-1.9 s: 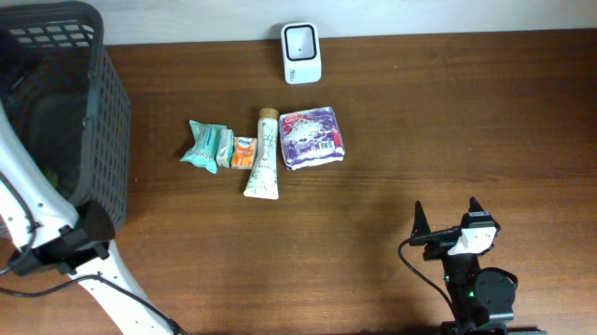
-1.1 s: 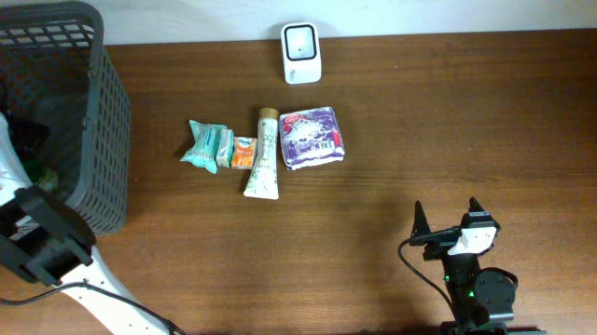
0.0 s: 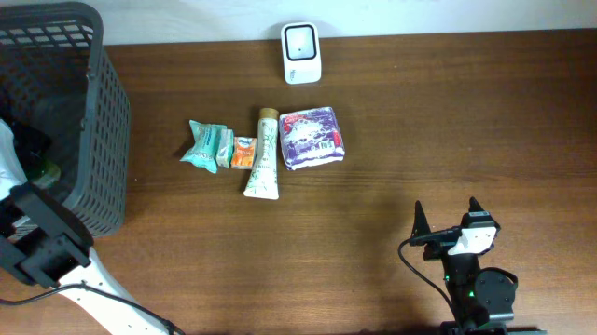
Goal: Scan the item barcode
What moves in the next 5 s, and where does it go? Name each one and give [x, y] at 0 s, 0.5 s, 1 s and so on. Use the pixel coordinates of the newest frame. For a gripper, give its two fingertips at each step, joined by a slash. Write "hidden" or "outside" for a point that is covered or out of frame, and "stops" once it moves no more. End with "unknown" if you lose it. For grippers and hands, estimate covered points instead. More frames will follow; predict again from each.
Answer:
green-lidded jar: [43, 170] [28, 133] [12, 97] [64, 39] [227, 53] [348, 86] [357, 108] [365, 129] [370, 142] stops
robot's left gripper: [28, 180]/[44, 158] [27, 175]/[40, 158] outside [5, 56]/[14, 30] [221, 31]/[244, 17] [353, 104]/[378, 103] [356, 134]/[386, 136] [326, 94]/[374, 93] [186, 85]/[236, 70] [166, 88]/[216, 71] [165, 89]/[215, 71]
robot's right gripper: [420, 204]/[469, 200] [420, 204]/[469, 200] [420, 204]/[469, 200] [420, 204]/[469, 200] [420, 204]/[469, 200] [420, 204]/[469, 200] [420, 204]/[469, 200] [420, 204]/[469, 200] [420, 204]/[469, 200] [385, 223]/[424, 198] [405, 190]/[457, 156]

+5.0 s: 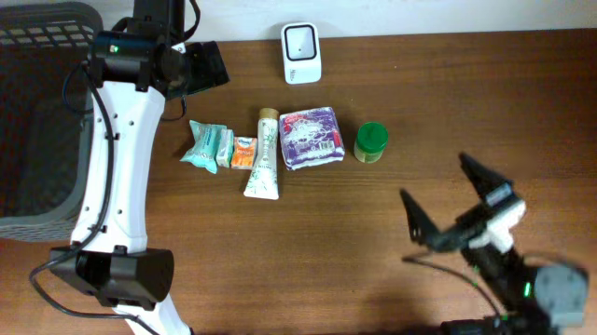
green-lidded jar: [370, 142] [370, 142] [370, 142] [370, 142] [366, 141] [348, 138] [348, 138] [348, 138] [350, 140] [354, 145] [358, 150]
robot's right gripper: [405, 190]/[457, 156] [388, 117]/[421, 85] [364, 117]/[396, 97] [357, 134]/[395, 120] [359, 141]/[385, 142] [343, 119]/[379, 138] [337, 125]/[363, 99] [335, 135]/[357, 121] [337, 141]/[360, 134] [338, 146]/[378, 154] [344, 146]/[379, 150]

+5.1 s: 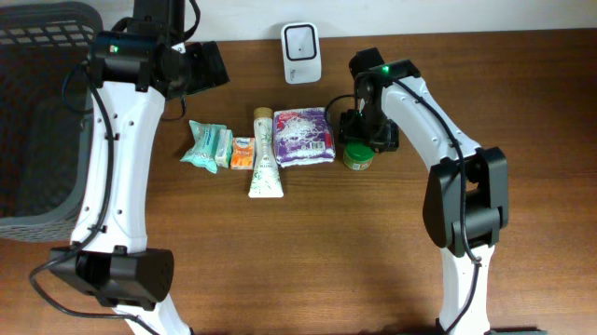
green-lidded jar: [359, 151] [360, 150] [346, 148] [322, 131] [312, 95] [307, 79] [310, 83] [313, 77] [307, 46] [302, 20] hidden
robot's right gripper: [345, 146]/[378, 150] [343, 138]/[368, 143] [343, 144]/[364, 160] [324, 114]/[334, 137] [317, 70]/[322, 95] [311, 62]/[316, 88] [309, 73]/[317, 95] [329, 71]/[346, 84] [305, 11]/[328, 14] [294, 20]/[316, 19] outside/[436, 4]

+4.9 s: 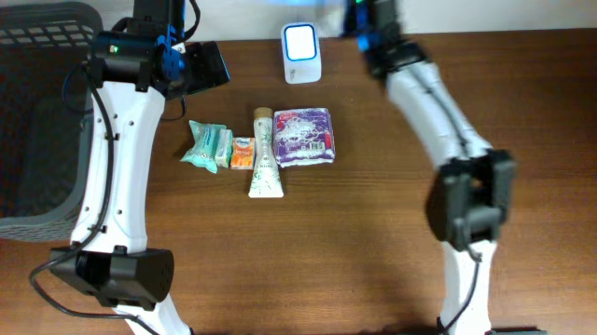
green-lidded jar: hidden [595, 115] [593, 147] hidden [592, 154] stops
purple and red packet: [303, 137] [303, 137] [303, 137] [303, 137] [303, 137] [303, 137] [305, 136] [318, 91] [316, 57] [313, 52] [329, 31]
robot's right gripper: [351, 3]/[373, 6] [580, 76]/outside [595, 125]/outside [595, 36]/outside [345, 78]/[380, 89] [318, 127]/[339, 133] [320, 133]/[320, 133] [336, 79]/[336, 79] [329, 47]/[329, 47] [331, 53]/[331, 53] [350, 36]/[350, 36]

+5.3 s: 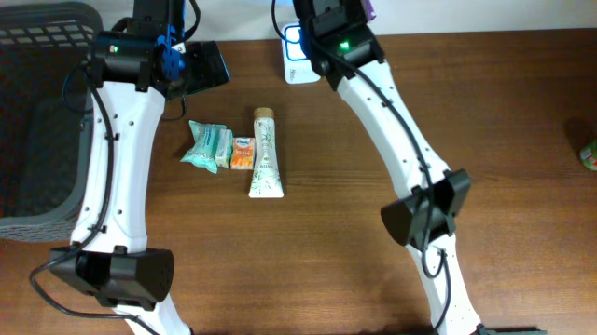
purple and red packet: [347, 4] [339, 28] [353, 56] hidden [332, 122] [330, 114] [304, 51] [347, 28] [446, 49] [528, 71] [547, 97]
robot's right gripper: outside [318, 15]/[318, 15] [355, 54]/[355, 54] [334, 124]/[359, 112] [351, 103]/[381, 99] [350, 127]/[354, 127] [330, 33]/[330, 33] [325, 43]/[325, 43] [392, 22]/[393, 22] [555, 86]/[556, 86] [563, 103]/outside

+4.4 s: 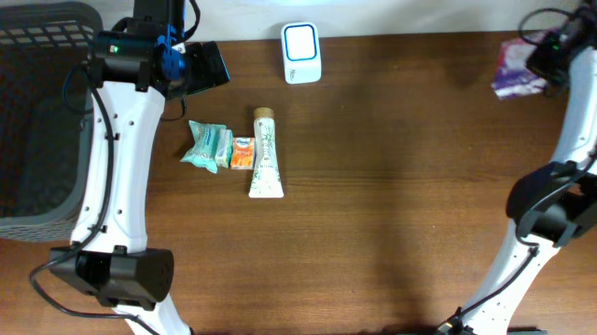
purple and red packet: [524, 66] [543, 91] [562, 117] [565, 122] stops
white tube with gold cap: [265, 155] [265, 155] [265, 155] [265, 155] [266, 154] [355, 159] [369, 164] [369, 164] [369, 160] [361, 146] [321, 160]
robot's right gripper: [543, 72]/[543, 72] [570, 117]/outside [371, 83]/[401, 93] [265, 141]/[288, 147] [269, 156]/[270, 156] [362, 156]/[362, 156] [352, 168]/[372, 165] [360, 156]/[400, 162] [363, 168]/[370, 170] [364, 146]/[368, 146] [332, 136]/[362, 134]

